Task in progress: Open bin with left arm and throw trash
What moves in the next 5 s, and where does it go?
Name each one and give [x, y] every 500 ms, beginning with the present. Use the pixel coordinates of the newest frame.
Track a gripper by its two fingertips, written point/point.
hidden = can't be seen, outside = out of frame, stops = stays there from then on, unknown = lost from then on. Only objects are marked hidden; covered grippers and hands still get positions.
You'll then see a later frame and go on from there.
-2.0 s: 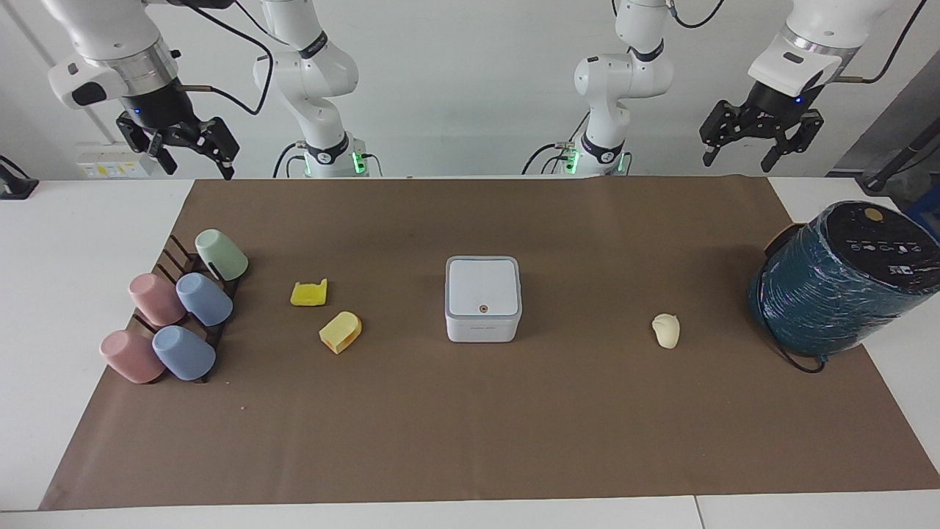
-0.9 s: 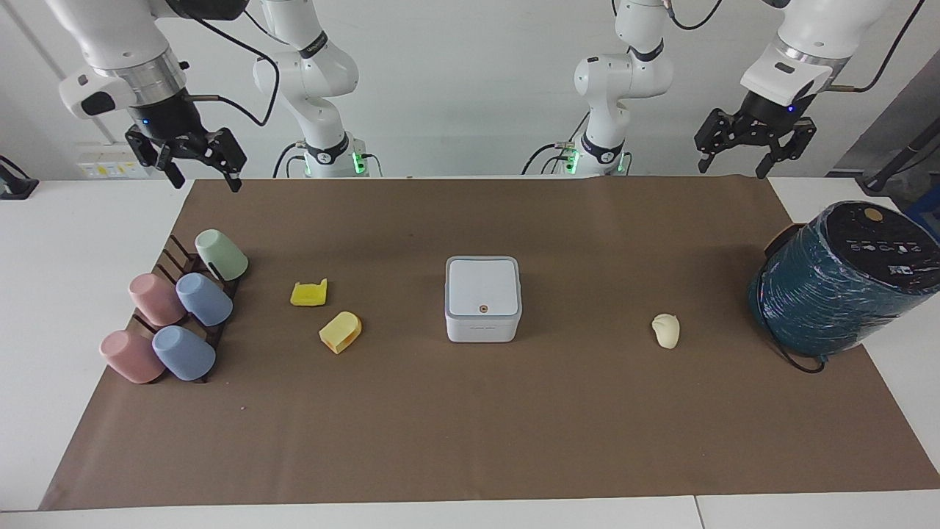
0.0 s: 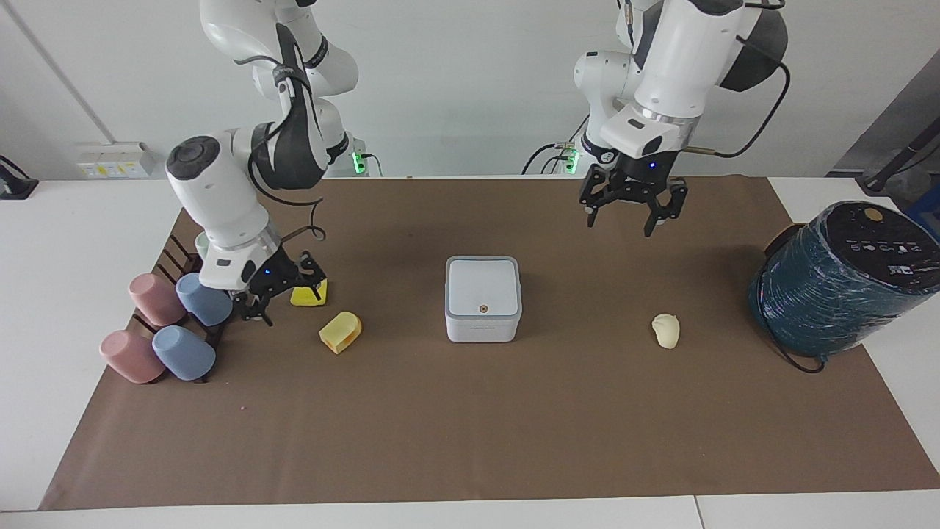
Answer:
pale yellow sponge chunk: [341, 332] [341, 332] [341, 332] [344, 334] [350, 335] [360, 301] [442, 273] [476, 281] [477, 294] [472, 293] [468, 292]
robot's left gripper: [590, 225]/[643, 234] [517, 272]/[566, 281] [488, 289]/[516, 294] [485, 309]/[486, 309] [486, 305]/[486, 305] [530, 267]/[530, 267] [563, 274]/[565, 274] [628, 309]/[641, 310] [657, 331]/[684, 332] [665, 336]/[680, 337] [668, 331]/[674, 332]
robot's right gripper: [273, 323]/[317, 299] [315, 339]/[348, 309] [322, 345]/[352, 315] [332, 347]/[354, 324] [349, 338]/[354, 334] [349, 301]/[353, 299] [442, 274]/[446, 274] [476, 283]/[480, 283] [477, 296]/[486, 295] [465, 294]/[503, 288] [470, 289]/[511, 282]

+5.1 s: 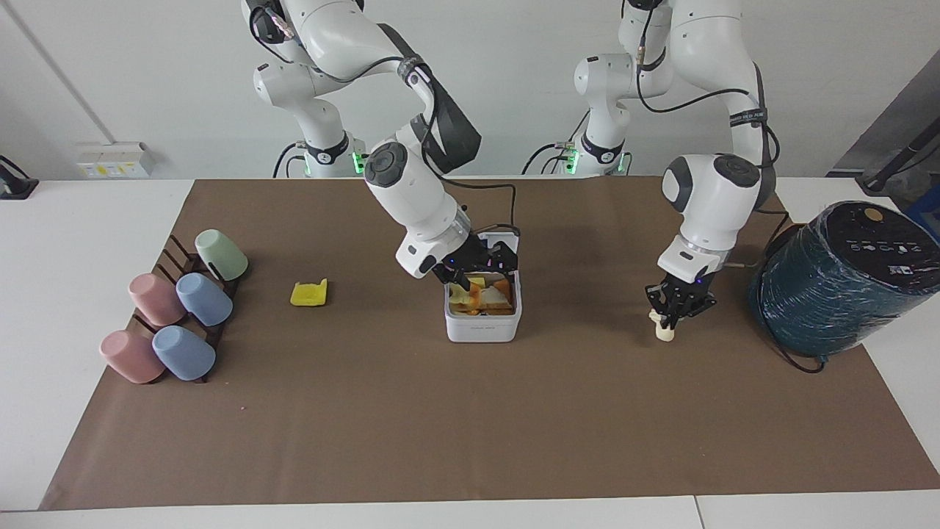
bright yellow sponge scrap: [308, 294] [308, 294] [308, 294] [308, 294] [307, 295] [311, 299] [330, 290] [390, 274] [457, 292] [472, 297] [474, 298]
cream-colored lump: [662, 325] [596, 306] [517, 292] [496, 301] stops
robot's left gripper: [666, 328]/[671, 328] [601, 308]/[605, 308] [518, 292]/[522, 293] [496, 288]/[517, 292] [506, 283]/[550, 291] [582, 280]/[628, 287] [672, 231]/[724, 239] [688, 201]/[743, 207] [682, 195]/[736, 201] stops
robot's right gripper: [470, 288]/[511, 281] [374, 290]/[420, 286] [289, 303]/[333, 293] [289, 304]/[327, 290] [289, 299]/[325, 285] [306, 298]/[313, 295] [318, 284]/[319, 284] [396, 260]/[397, 260] [467, 288]/[468, 288] [470, 292]/[478, 292] [467, 286]/[494, 286]

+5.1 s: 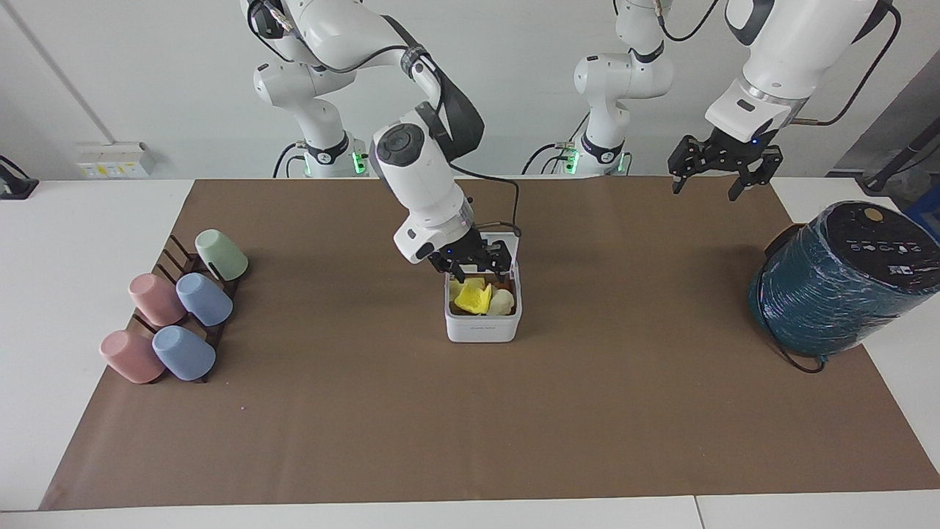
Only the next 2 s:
robot's right gripper: [465, 280]/[501, 280] [440, 271]/[485, 268] [320, 285]/[370, 287] [202, 249]/[254, 254] [160, 191]/[212, 196]

